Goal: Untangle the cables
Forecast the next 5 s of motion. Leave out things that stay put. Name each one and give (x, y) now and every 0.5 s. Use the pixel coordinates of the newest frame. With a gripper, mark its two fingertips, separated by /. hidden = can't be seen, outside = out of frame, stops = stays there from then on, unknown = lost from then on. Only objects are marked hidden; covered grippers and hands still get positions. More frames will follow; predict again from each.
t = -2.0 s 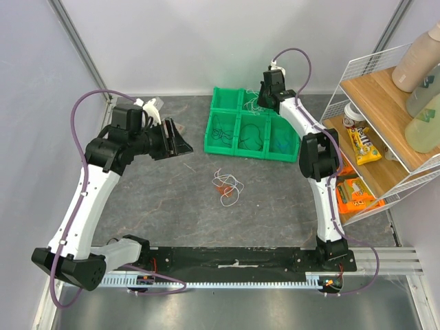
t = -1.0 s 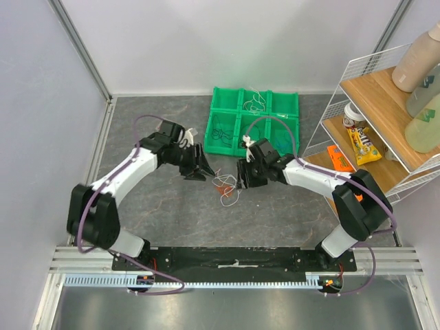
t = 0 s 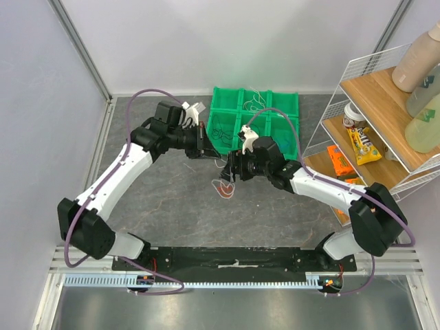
white cable: (224, 181) (217, 143) (210, 130) (204, 132) (212, 148) (214, 154) (212, 161) (210, 138) (242, 108) (259, 91) (264, 79)
robot's left gripper: (220, 157)/(220, 157) (211, 105)/(211, 105) (190, 79)/(190, 79) (194, 99)/(194, 99) (202, 111)/(202, 111) (206, 112)/(206, 112) (208, 113)/(208, 113) (181, 110)/(196, 105) (165, 129)/(182, 126) (167, 129)/(184, 128) (173, 130)/(188, 128)
robot's right gripper: (220, 176)/(233, 172) (224, 173)/(227, 172) (230, 182)/(236, 180) (227, 149)/(245, 136) (209, 131)/(222, 118) (203, 133)/(213, 123) (197, 135)/(203, 129) (218, 97)/(218, 97) (263, 41)/(263, 41) (264, 56)/(264, 56) (269, 42)/(269, 42)

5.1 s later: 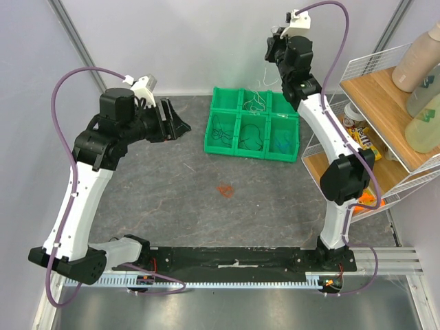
white cable: (265, 77) (265, 80) (273, 66) (263, 88) (261, 81) (266, 77) (259, 94) (252, 106) (248, 102) stops
robot's left gripper: (175, 129)/(190, 127) (176, 130)/(191, 128) (176, 130)/(191, 129) (176, 132)/(191, 130) (176, 132)/(190, 130) (176, 132)/(190, 130) (174, 133)/(190, 131) (172, 134)/(189, 131) (180, 136)/(195, 133) (196, 147)/(207, 140) (197, 150)/(207, 142)
robot's right gripper: (270, 39)/(270, 39) (268, 45)/(268, 45) (275, 25)/(275, 25) (272, 37)/(272, 37) (269, 34)/(269, 34) (270, 32)/(270, 32) (254, 71)/(254, 71) (253, 105)/(253, 105) (248, 103)/(264, 104) (236, 149)/(252, 144) (227, 123)/(243, 121)

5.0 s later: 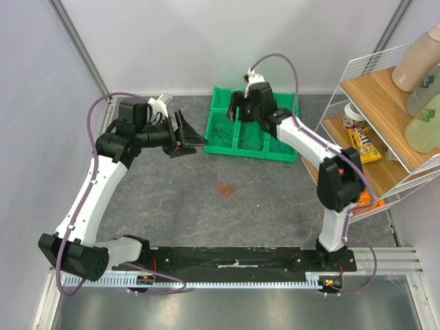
orange cable: (225, 190) (225, 190) (225, 190) (225, 190) (225, 190) (225, 190) (225, 190) (225, 190) (225, 190) (224, 188) (214, 179)
robot's left gripper: (197, 150)/(207, 143) (188, 154)/(200, 148) (182, 153)/(195, 147) (182, 154)/(194, 148) (182, 153)/(194, 147) (185, 154)/(196, 149) (193, 167)/(202, 160) (205, 181)/(214, 174) (205, 182)/(214, 175) (205, 182)/(214, 175) (203, 173)/(210, 168)
robot's right gripper: (228, 115)/(244, 114) (236, 95)/(248, 96) (240, 92)/(246, 93) (254, 95)/(254, 95) (255, 98)/(255, 98) (250, 98)/(263, 98) (238, 167)/(245, 164) (231, 190)/(236, 188) (229, 194)/(234, 192) (231, 187)/(231, 187) (221, 174)/(221, 174)

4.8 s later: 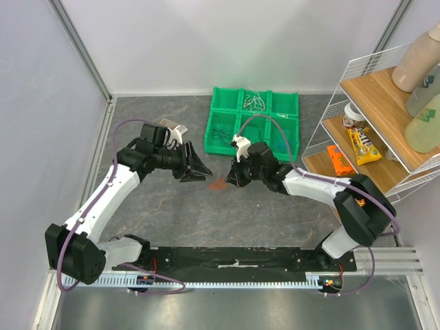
orange cable: (219, 184) (202, 166) (202, 168) (204, 169) (206, 163) (209, 150) (212, 139) (236, 110) (262, 85) (274, 87) hidden
robot's left gripper: (206, 178)/(211, 174) (196, 163)/(202, 157) (192, 167)/(199, 161) (199, 167)/(202, 164) (194, 162)/(194, 162) (155, 150)/(155, 150) (155, 150)/(155, 150) (166, 151)/(180, 145) (161, 151)/(176, 148) (160, 150)/(176, 147) (160, 146)/(177, 143)
robot's right gripper: (226, 181)/(226, 181) (210, 161)/(210, 161) (211, 161)/(211, 161) (210, 161)/(210, 161) (215, 154)/(215, 154) (254, 134)/(254, 134) (272, 116)/(272, 116) (249, 94)/(249, 94) (283, 61)/(283, 61) (295, 62)/(295, 62) (299, 63)/(299, 63)

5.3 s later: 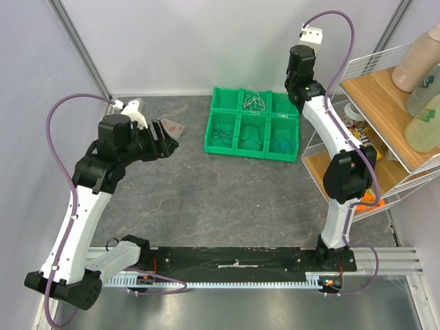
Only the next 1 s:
robot's right gripper: (303, 61)/(303, 61) (295, 86)/(295, 86) (284, 98)/(293, 99)

